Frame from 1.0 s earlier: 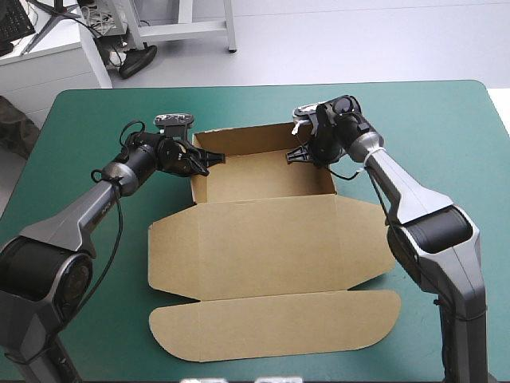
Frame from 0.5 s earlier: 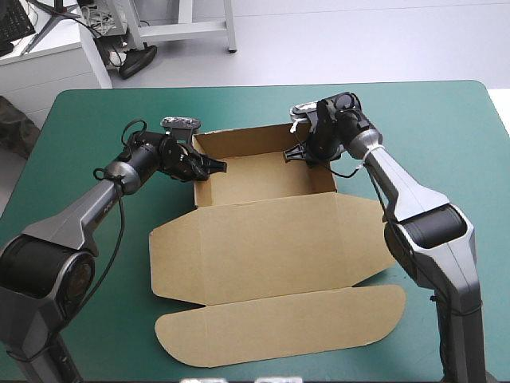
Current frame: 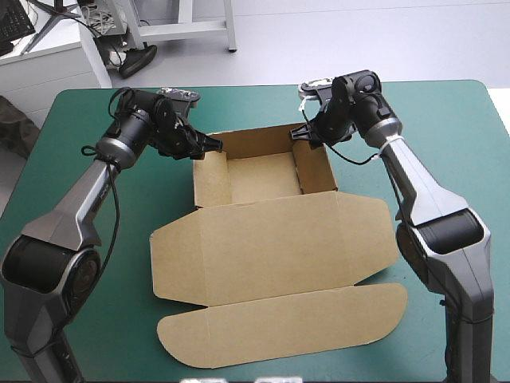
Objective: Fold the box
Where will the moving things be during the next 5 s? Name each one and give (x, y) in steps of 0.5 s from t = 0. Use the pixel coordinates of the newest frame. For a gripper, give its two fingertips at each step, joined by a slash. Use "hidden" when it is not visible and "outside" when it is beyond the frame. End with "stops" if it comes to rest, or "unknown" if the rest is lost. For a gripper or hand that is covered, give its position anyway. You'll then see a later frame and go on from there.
brown cardboard box: (274, 250) (274, 250) (274, 250) (274, 250) (291, 244) (321, 233) (366, 220) (395, 217) (422, 214) stops
left gripper: (191, 156)/(195, 156) (156, 100)/(160, 102) (121, 164)/(125, 166) (97, 247)/(102, 249) (104, 279)/(109, 281) (104, 283)/(110, 285) stops
right gripper: (312, 148)/(328, 144) (321, 125)/(339, 123) (317, 137)/(335, 134) (312, 156)/(328, 152) (329, 159)/(341, 157) (360, 153)/(367, 152) (417, 152)/(425, 152) (457, 157)/(467, 159) (494, 159)/(506, 162) (508, 128)/(508, 131) (495, 114)/(506, 117)

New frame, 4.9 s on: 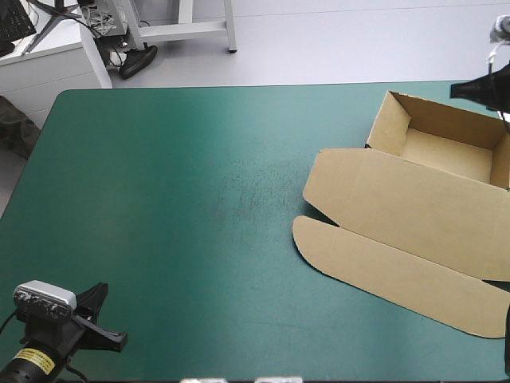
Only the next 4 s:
right gripper: (500, 104)/(508, 107) (457, 188)/(477, 188) (421, 261)/(449, 258) (417, 275)/(445, 271) (414, 286)/(441, 282) stops

